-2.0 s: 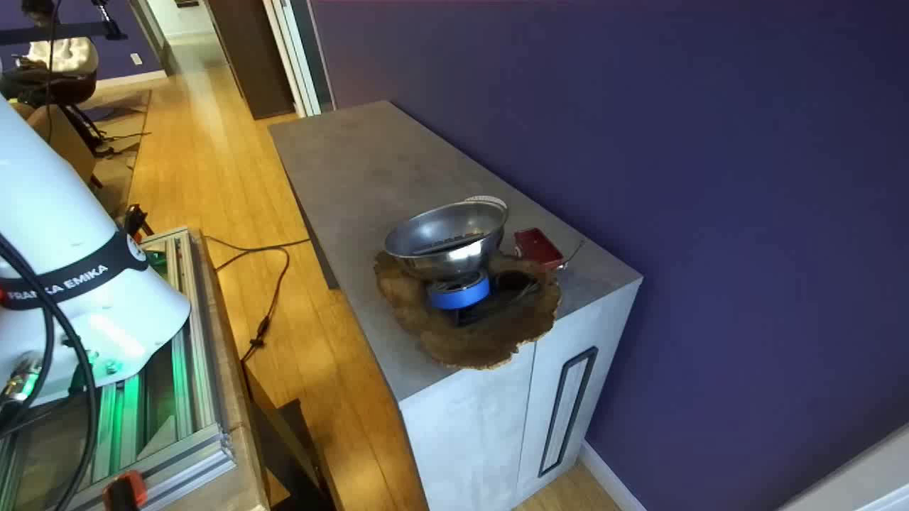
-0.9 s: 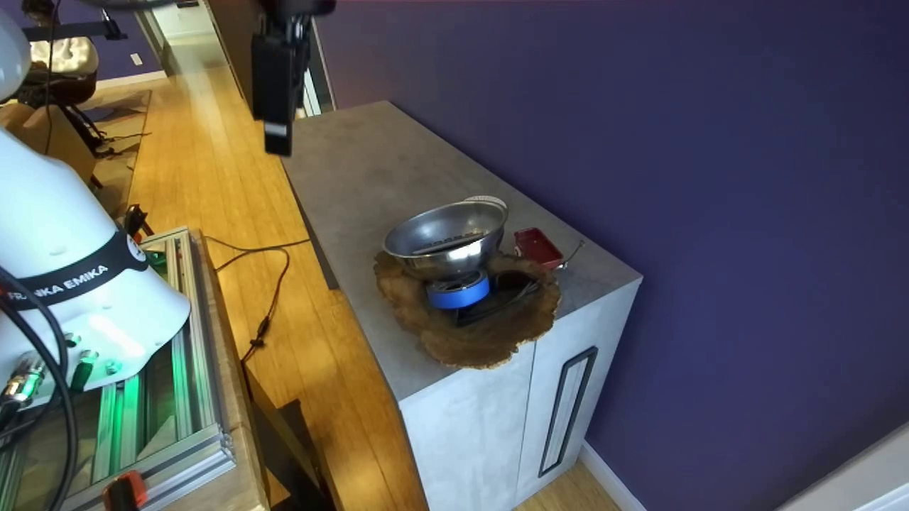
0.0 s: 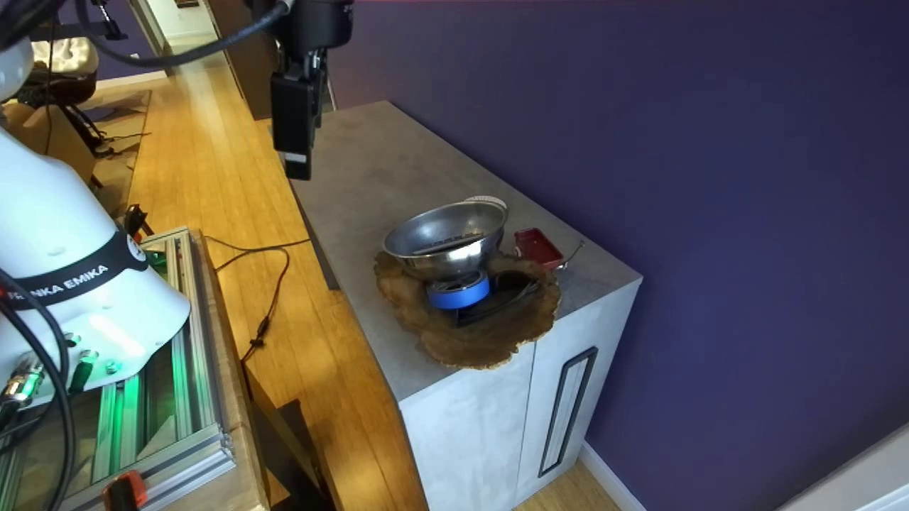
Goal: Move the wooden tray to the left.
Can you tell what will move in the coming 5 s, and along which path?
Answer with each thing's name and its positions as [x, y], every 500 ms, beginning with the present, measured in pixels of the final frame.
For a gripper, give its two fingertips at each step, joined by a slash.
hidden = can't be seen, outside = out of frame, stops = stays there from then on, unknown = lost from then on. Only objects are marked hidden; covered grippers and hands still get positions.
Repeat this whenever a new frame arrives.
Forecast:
wooden tray: [467, 305] [467, 305] [467, 305] [467, 305] [467, 305] [467, 305] [467, 305] [469, 304] [492, 283] [505, 265] [473, 221]
steel bowl: [446, 240] [446, 240] [446, 240] [446, 240] [446, 240] [446, 240] [446, 240] [449, 239] [486, 232] [506, 211] [466, 162]
blue tape roll: [457, 290] [457, 290] [457, 290] hidden hidden [457, 290] [457, 290] [459, 288] [480, 272] [494, 254] [463, 213]
gripper: [299, 178]/[312, 131] [407, 218]/[399, 149] [444, 262]/[429, 178] [473, 337]/[457, 264] [489, 342]/[472, 273] [510, 387]/[496, 314] [509, 390]/[501, 325] [497, 375]/[494, 345] [497, 343]/[496, 335] [514, 325]/[512, 318] [497, 269]/[494, 262]

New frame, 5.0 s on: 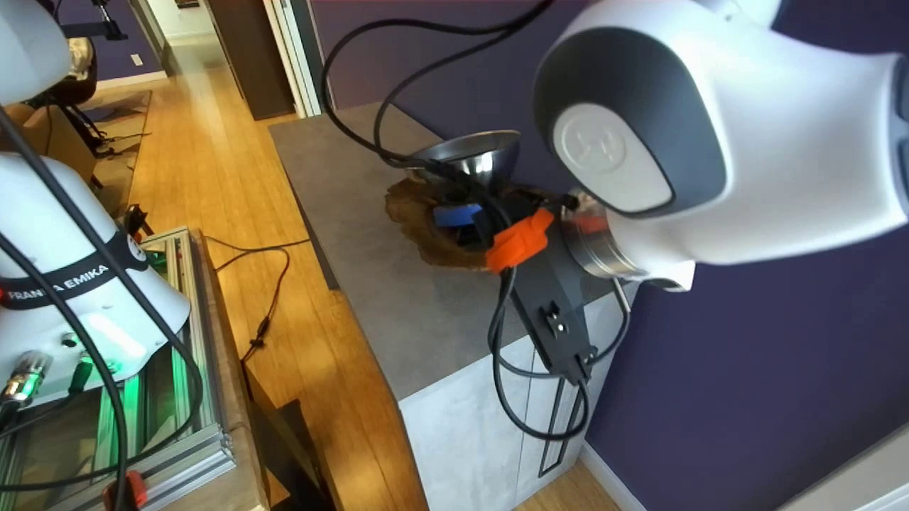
wooden tray: [473, 221] [377, 185] [327, 148] [359, 144] [344, 139] [325, 134] [336, 131] [348, 127] [360, 127] [372, 133] [378, 136]
steel bowl: [466, 162] [369, 146] [328, 118] [362, 115] [341, 114] [313, 112] hidden hidden hidden hidden hidden
blue tape roll: [463, 213] [381, 179] [335, 145] [364, 140] [345, 135] [321, 131] hidden hidden hidden hidden hidden
gripper: [497, 269]/[494, 262] [418, 216]/[414, 210] [370, 176]/[367, 171] [390, 177]/[388, 172] [364, 163]/[362, 159] [348, 146]/[346, 142] [359, 158]/[357, 154] [371, 144]/[370, 141] [361, 141]/[360, 137] [374, 145]/[373, 141] [391, 159]/[385, 145]

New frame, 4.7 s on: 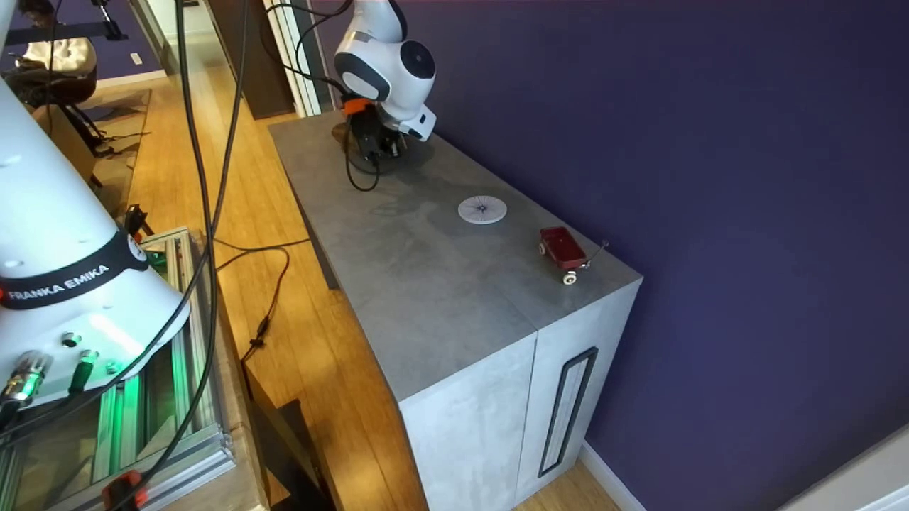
gripper: [379, 153]/[377, 148] [408, 160]/[400, 140] [391, 127]/[380, 97] [371, 122]/[361, 92] [375, 138]/[365, 116] [376, 129]/[366, 108] [371, 123]/[361, 103] [370, 125]/[361, 103] [374, 132]/[367, 112] [375, 134]/[369, 115] [380, 128]/[374, 111]

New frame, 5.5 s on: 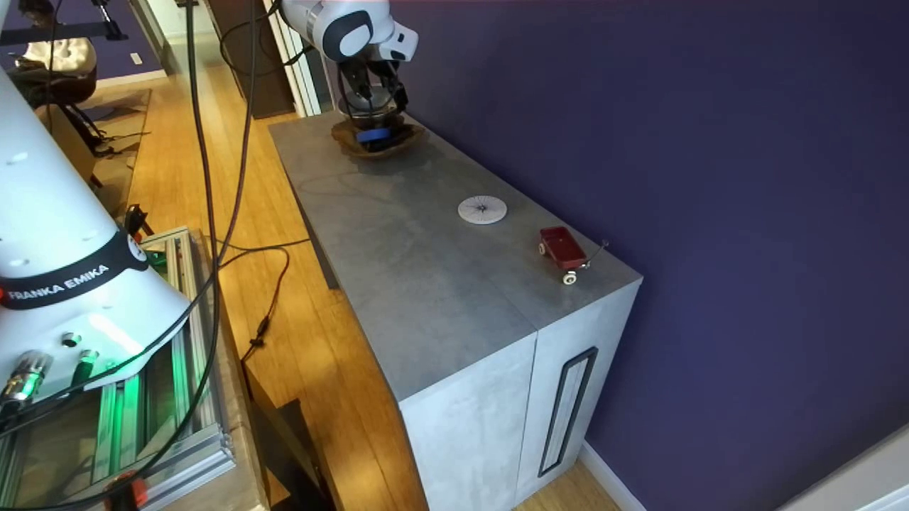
steel bowl: [371, 105] [371, 105] [371, 107] [371, 108] [372, 106] [375, 103] [385, 108] [398, 115] [418, 137] [441, 163] [462, 189]
gripper: [402, 109]/[387, 87] [392, 119]/[374, 99] [397, 113]/[382, 96] [400, 115]/[394, 109] [399, 112]/[398, 111] [393, 112]/[392, 111] [388, 118]/[387, 117] [400, 130]/[400, 128] [421, 161]/[421, 159] [425, 200]/[426, 198] [432, 213]/[433, 211]

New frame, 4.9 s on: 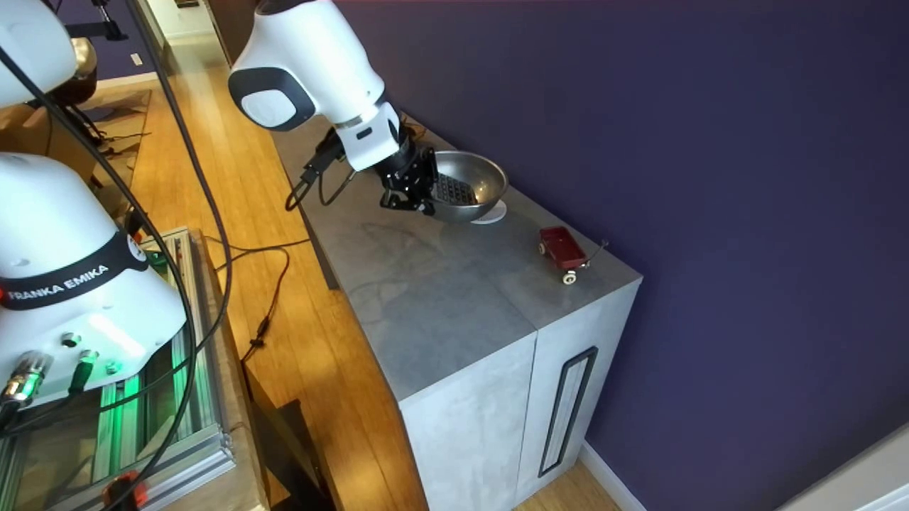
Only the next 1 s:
steel bowl: [460, 186] [476, 210] [485, 243]
gripper: [431, 213]/[433, 210] [450, 234]/[451, 231] [465, 269]/[467, 263]

